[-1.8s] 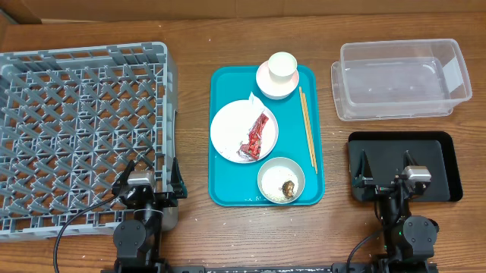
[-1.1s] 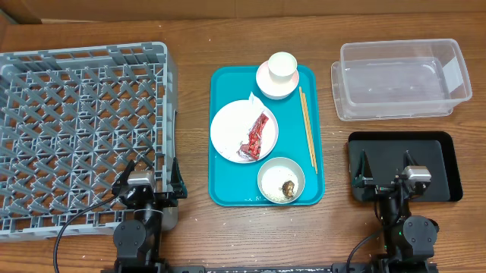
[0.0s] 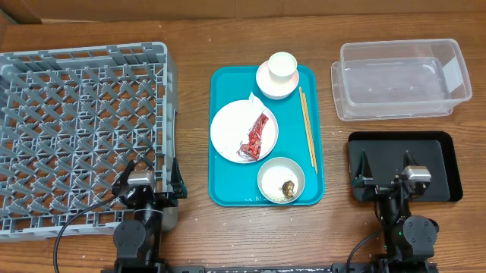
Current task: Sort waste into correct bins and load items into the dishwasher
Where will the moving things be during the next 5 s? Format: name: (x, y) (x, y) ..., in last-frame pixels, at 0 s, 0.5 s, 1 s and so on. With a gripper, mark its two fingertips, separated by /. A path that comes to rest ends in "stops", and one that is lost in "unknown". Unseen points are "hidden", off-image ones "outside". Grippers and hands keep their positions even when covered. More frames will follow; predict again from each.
robot's left gripper: (134, 162)/(174, 159) (159, 151)/(191, 159) (150, 141)/(190, 157) (112, 137)/(158, 133) (76, 166)/(117, 142) (75, 191)/(114, 164) (81, 209)/(121, 185) stops
robot's right gripper: (362, 153)/(403, 153) (362, 153)/(403, 153) (362, 153)/(403, 153) (362, 153)/(403, 153) (352, 157)/(384, 142) (367, 154)/(381, 136) (305, 97)/(331, 90) (204, 135)/(232, 117) (213, 139)/(232, 135) (237, 131)/(257, 133) (238, 135)/(251, 137)

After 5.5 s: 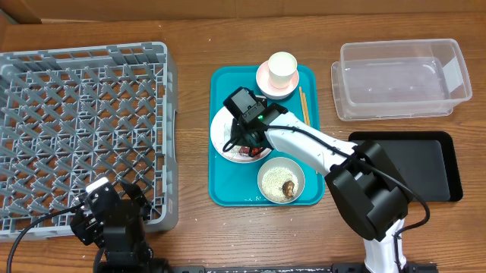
small crumpled white napkin: (238, 133) (251, 113) (313, 88) (368, 89) (368, 102) (368, 102) (368, 102) hidden (368, 102) stops
red snack wrapper: (254, 137) (252, 136) (251, 135) (251, 135) (251, 135) (253, 136) (255, 137) hidden (386, 78) (380, 79) (380, 79)
large white napkin: hidden hidden (251, 114) (251, 114) (251, 114) hidden hidden (251, 114) (251, 114) (251, 114) (239, 127)
robot's right gripper: (242, 141)/(246, 141) (247, 113)/(249, 113) (355, 70)/(355, 70) (373, 50)/(398, 76) (270, 95)/(301, 104) (241, 143)/(272, 144) (261, 134)/(261, 134) (390, 46)/(390, 46) (375, 33)/(401, 62) (253, 88)/(277, 95) (239, 130)/(255, 135)

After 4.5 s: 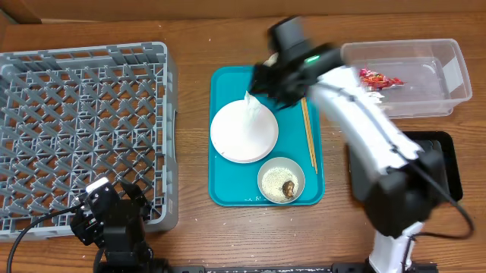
large white napkin: (251, 114) (238, 128) (273, 106) hidden hidden (399, 84) stops
robot's left gripper: (81, 210)/(121, 185) (81, 210)/(121, 185) (81, 210)/(121, 185) (81, 210)/(121, 185) (81, 210)/(121, 185) (81, 210)/(121, 185) (81, 210)/(121, 185) (81, 210)/(121, 185) (81, 210)/(121, 185) (81, 205)/(121, 180) (159, 150)/(179, 142)
robot's right gripper: (249, 94)/(272, 101) (240, 130)/(254, 135) (261, 118)/(261, 118) (409, 53)/(409, 53) (402, 45)/(416, 65) (337, 34)/(368, 54) (327, 46)/(362, 59) (396, 35)/(430, 58) stops

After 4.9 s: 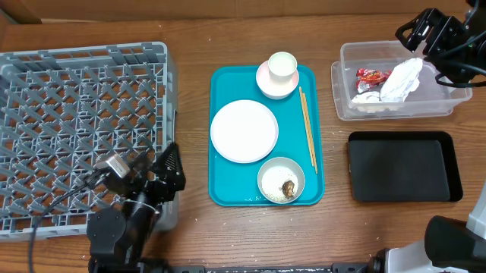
pale pink plate: (244, 131) (244, 131) (244, 131) (244, 131) (244, 131) (244, 131) (247, 120) (189, 84) (125, 60) (104, 62) (102, 71)
robot's left gripper: (145, 153)/(172, 143) (169, 139)/(192, 143) (216, 103)/(257, 108) (268, 111)/(295, 124) (269, 132)/(284, 136) (273, 138)/(280, 139) (280, 126)/(280, 126) (245, 75)/(245, 75) (133, 53)/(133, 53) (104, 65)/(104, 65) (100, 67)/(100, 67)

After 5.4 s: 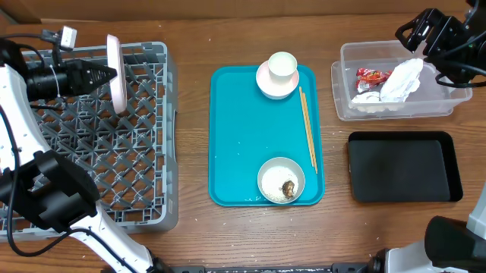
pale pink plate: (116, 74) (114, 84) (114, 90) (115, 95) (115, 95) (115, 95) (115, 95) (115, 95) hidden hidden (115, 95)
robot's left gripper: (115, 72)/(115, 72) (112, 77)/(115, 76) (88, 80)/(94, 73) (123, 48)/(142, 41) (261, 78)/(296, 95) (181, 61)/(224, 58) (25, 104)/(49, 58) (28, 104)/(46, 57) (87, 62)/(113, 29) (252, 27)/(284, 32) (270, 36)/(301, 51)
robot's right gripper: (396, 35)/(430, 58) (396, 35)/(430, 58) (396, 35)/(430, 58) (396, 35)/(430, 58) (396, 35)/(430, 58) (396, 35)/(430, 58) (379, 23)/(408, 45) (265, 55)/(301, 57) (308, 39)/(345, 50) (398, 19)/(431, 45) (403, 19)/(436, 45)

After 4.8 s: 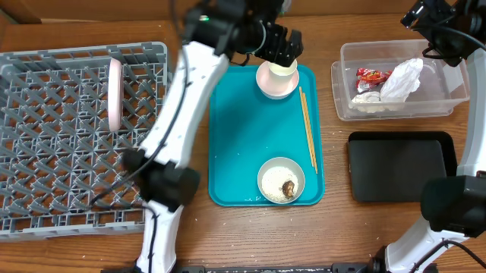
white cup: (283, 67) (283, 67) hidden hidden hidden (129, 17) (81, 57) (57, 83) (66, 92) (73, 100) (75, 106)
robot's left gripper: (268, 38)/(301, 49) (289, 53)/(311, 68) (290, 71)/(302, 80) (293, 76)/(294, 76) (285, 46)/(285, 47) (95, 21)/(95, 21) (37, 72)/(36, 72) (44, 76)/(44, 76) (57, 86)/(57, 86) (56, 92)/(56, 92) (62, 99)/(62, 99)

